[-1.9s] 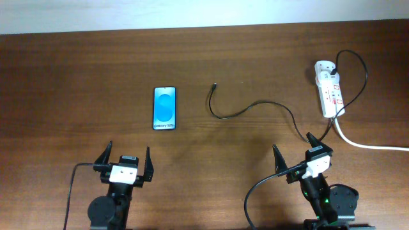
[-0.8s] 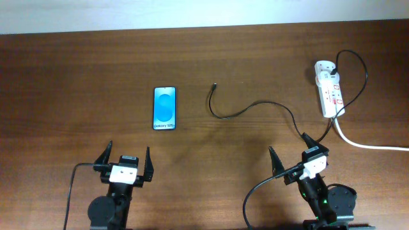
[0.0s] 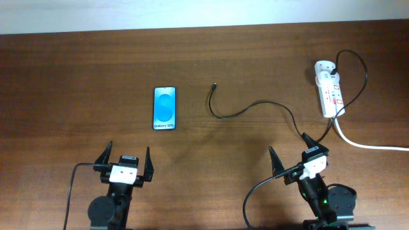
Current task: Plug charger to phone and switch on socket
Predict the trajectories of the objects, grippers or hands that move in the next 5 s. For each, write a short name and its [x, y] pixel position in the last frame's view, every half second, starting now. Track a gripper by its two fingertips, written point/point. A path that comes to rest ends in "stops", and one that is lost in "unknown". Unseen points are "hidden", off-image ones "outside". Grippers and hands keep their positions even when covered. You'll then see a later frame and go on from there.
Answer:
blue-screen smartphone: [164, 109] [164, 109] [164, 109] [164, 109] [164, 109] [166, 108] [167, 108] [168, 106] [168, 103] [174, 99] [182, 96]
robot's left gripper: [112, 144]/[147, 148] [111, 144]/[146, 148] [108, 89]/[143, 91] [137, 57]/[168, 57] [147, 101]/[176, 98] [150, 110]/[178, 109] [156, 110]/[183, 108] [159, 110]/[180, 107] [159, 110]/[180, 107] [163, 99]/[183, 93] [174, 101]/[192, 89]

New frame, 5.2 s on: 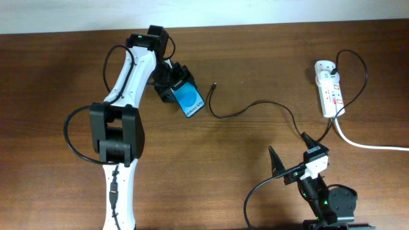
blue-screen smartphone: [184, 96] [174, 96] [162, 94] [179, 96] [190, 96] [197, 98] [208, 102] [229, 88] [239, 58] [218, 51] [210, 52]
robot's left gripper: [179, 101]/[195, 87] [165, 102]/[177, 83] [152, 102]/[165, 84] [185, 103]/[195, 81] [186, 107]/[198, 87] [194, 109]/[204, 88] [199, 108]/[209, 87] [201, 100]/[216, 77] [204, 62]/[209, 40] [205, 47]/[207, 40] [206, 44]/[206, 42]
robot's right gripper: [271, 147]/[302, 134] [267, 117]/[293, 110] [243, 95]/[261, 99] [247, 90]/[262, 99] [246, 95]/[262, 104] [207, 100]/[221, 107] [206, 99]/[208, 100] [236, 97]/[237, 98] [217, 50]/[217, 50] [215, 48]/[215, 48] [207, 48]/[207, 49]

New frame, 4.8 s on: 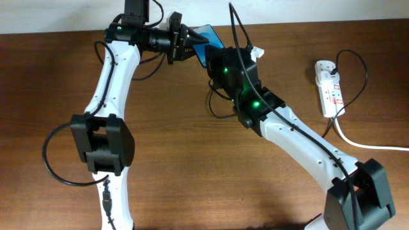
blue-screen smartphone: [212, 50] [208, 54] [171, 58] [164, 59] [164, 60] [164, 61] [168, 55] [174, 52] [176, 51] [175, 52] [175, 58]
black charger cable: [295, 105] [295, 105] [295, 105] [295, 105] [298, 112] [299, 114] [285, 112] [276, 109] stops
robot's left gripper: [206, 47]/[208, 41] [208, 45]/[208, 43] [168, 55]/[168, 54] [163, 56]/[163, 55] [163, 57]/[164, 56] [163, 57]/[164, 56] [167, 54]/[167, 53] [172, 46]/[172, 46] [176, 47]/[176, 47] [175, 47]/[175, 46] [175, 54]/[175, 53]
robot's right gripper: [208, 49]/[208, 50] [200, 36]/[204, 58] [233, 75]/[249, 82] [207, 91]/[215, 94] [223, 124]/[223, 124] [224, 131]/[228, 131] [210, 115]/[210, 115] [183, 101]/[183, 101] [184, 97]/[184, 97] [185, 94]/[185, 94] [184, 97]/[184, 97]

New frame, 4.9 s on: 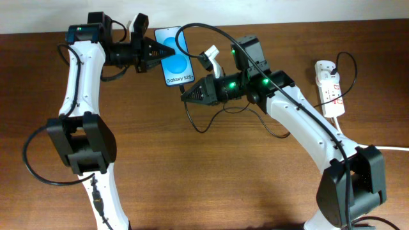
blue-screen smartphone: [174, 56] [177, 65] [177, 80] [183, 96] [183, 105] stops
black charger cable: [273, 109] [275, 111] [275, 115] [278, 117] stops
robot's left gripper: [175, 53]/[175, 53] [175, 54]/[175, 54] [178, 75]/[178, 75] [187, 96]/[187, 96] [176, 108]/[185, 103] [135, 83]/[150, 77] [105, 55]/[137, 44] stops
robot's right gripper: [184, 97]/[184, 97] [185, 97]/[185, 97] [206, 86]/[215, 88] [226, 99]/[240, 101] [227, 99]/[242, 101] [252, 95]/[270, 98] [333, 81]/[353, 90] [400, 66]/outside [351, 76]/[367, 89] [337, 84]/[354, 95] [336, 87]/[353, 99]

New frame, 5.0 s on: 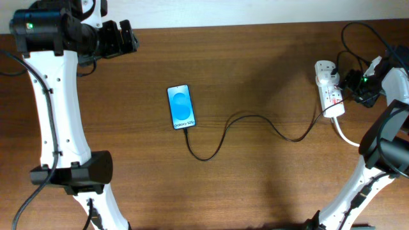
robot's left gripper: [105, 55]/[137, 44] [105, 55]/[137, 44] [105, 55]/[137, 44] [105, 55]/[137, 44] [105, 55]/[137, 44] [105, 55]/[137, 44] [105, 55]/[137, 44] [105, 55]/[137, 44] [105, 55]/[137, 44] [95, 80]/[132, 78] [110, 128]/[146, 137]
robot's right gripper: [336, 87]/[353, 99] [349, 89]/[366, 103] [393, 41]/outside [297, 75]/[329, 72] [306, 91]/[349, 82] [306, 101]/[354, 79] [280, 141]/[317, 126] [272, 147]/[304, 133] stops

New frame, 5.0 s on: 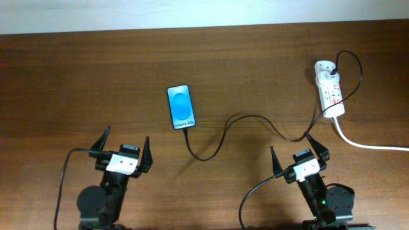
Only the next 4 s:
robot's left gripper: [110, 128]/[146, 137] [115, 141]/[148, 150] stops

